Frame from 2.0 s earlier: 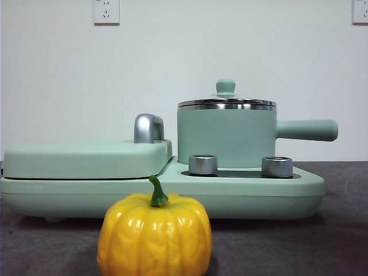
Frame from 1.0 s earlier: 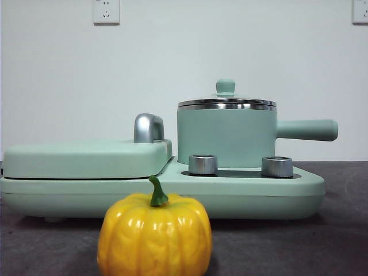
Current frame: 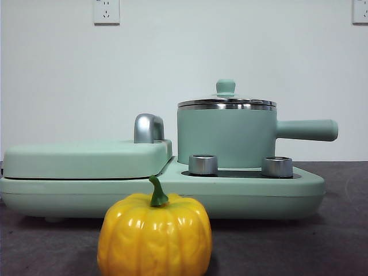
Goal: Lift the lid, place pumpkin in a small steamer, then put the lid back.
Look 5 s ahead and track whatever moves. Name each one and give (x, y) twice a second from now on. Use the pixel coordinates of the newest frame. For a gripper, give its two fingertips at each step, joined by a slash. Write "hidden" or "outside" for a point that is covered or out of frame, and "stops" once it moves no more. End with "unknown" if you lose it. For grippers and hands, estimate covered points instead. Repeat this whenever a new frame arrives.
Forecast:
left gripper: outside outside (5, 7)/(6, 4) (50, 13)/(52, 9) (77, 23)/(81, 19) (83, 23)/(99, 18) (113, 22)/(132, 14) (152, 32)/(173, 22) (190, 54)/(212, 45) (210, 73)/(233, 66) (219, 84)/(240, 78)
right gripper: outside outside outside (326, 20)/(328, 23) (307, 35)/(312, 38) (292, 39)/(305, 41) (290, 38)/(304, 40) stops

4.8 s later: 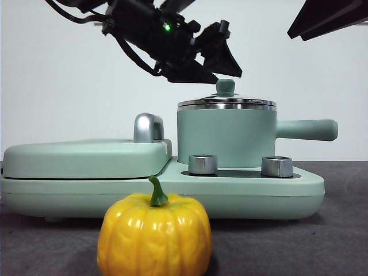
glass lid with green knob: (227, 97) (227, 97) (227, 96) (228, 94) (225, 81) (205, 56) (164, 43) (113, 46) (71, 34) (60, 29) (59, 29)
left gripper: (218, 82)/(241, 75) (222, 88)/(240, 84) (227, 93)/(239, 91) (232, 90)/(240, 88) (230, 74)/(237, 73) (211, 46)/(217, 44) (172, 30)/(178, 28) (123, 33)/(130, 31) (85, 21)/(91, 19) (75, 16)/(81, 14) (74, 16)/(80, 14)
right gripper: (290, 37)/(304, 39) (287, 36)/(301, 39) (285, 34)/(299, 39) (285, 34)/(299, 39) (285, 34)/(299, 39) (285, 34)/(299, 39) (280, 33)/(294, 37) (259, 26)/(274, 33) (210, 61)/(224, 72) (169, 147)/(181, 147) (148, 206)/(166, 196)

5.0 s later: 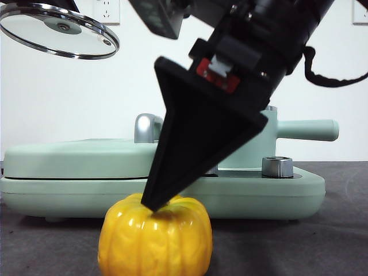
small yellow pumpkin: (155, 235) (153, 235) (199, 203) (267, 88) (273, 52) (250, 63) (221, 90) (219, 119) hidden hidden hidden
right gripper: (148, 208)/(166, 197) (149, 253)/(167, 232) (195, 195)/(234, 175) (248, 61)/(306, 80) (252, 33)/(311, 49) (232, 53)/(277, 57) (206, 83)/(242, 86) (201, 112)/(232, 114) (200, 127)/(232, 130) (199, 134)/(235, 136) (198, 102)/(234, 106)

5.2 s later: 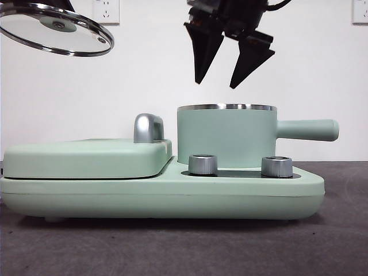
glass lid with green knob: (56, 28) (57, 27) (76, 22) (134, 26) (191, 55) (215, 70) (222, 79) (225, 82) (225, 89) (227, 94) (227, 96)
left gripper: (70, 14)/(76, 12) (72, 14)/(77, 11) (90, 8)/(96, 5) (144, 11)/(150, 9) (198, 43)/(205, 41) (220, 61)/(226, 59) (228, 71)/(234, 69) (231, 75)/(237, 73) (231, 82)/(237, 79) (232, 89)/(239, 87) (232, 92)/(239, 90)
right gripper: (198, 83)/(232, 87) (237, 67)/(272, 71) (313, 70)/(351, 73) (354, 40)/(367, 45) (363, 27)/(367, 34) stops

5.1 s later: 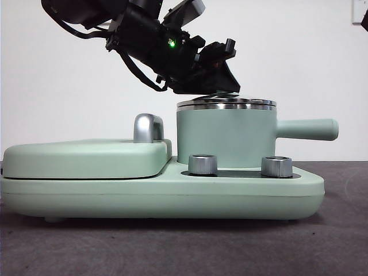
left gripper: (232, 92)/(239, 90) (189, 82)/(222, 66) (125, 66)/(160, 43) (58, 74)/(97, 52) (43, 70)/(70, 54) (48, 64)/(56, 57) (21, 63)/(24, 59) outside outside outside outside
right gripper: (363, 28)/(367, 34) (356, 32)/(367, 40) (319, 50)/(349, 61) (268, 68)/(304, 80) (263, 67)/(287, 76) (268, 64)/(277, 69) (270, 64)/(274, 67) (270, 64)/(274, 67) (270, 64)/(274, 67) (270, 64)/(274, 67) (293, 59)/(297, 63)

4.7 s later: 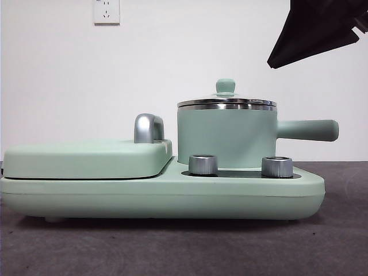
right gripper: (270, 64)/(274, 67) (312, 56)/(316, 59) outside outside outside outside outside outside outside outside outside

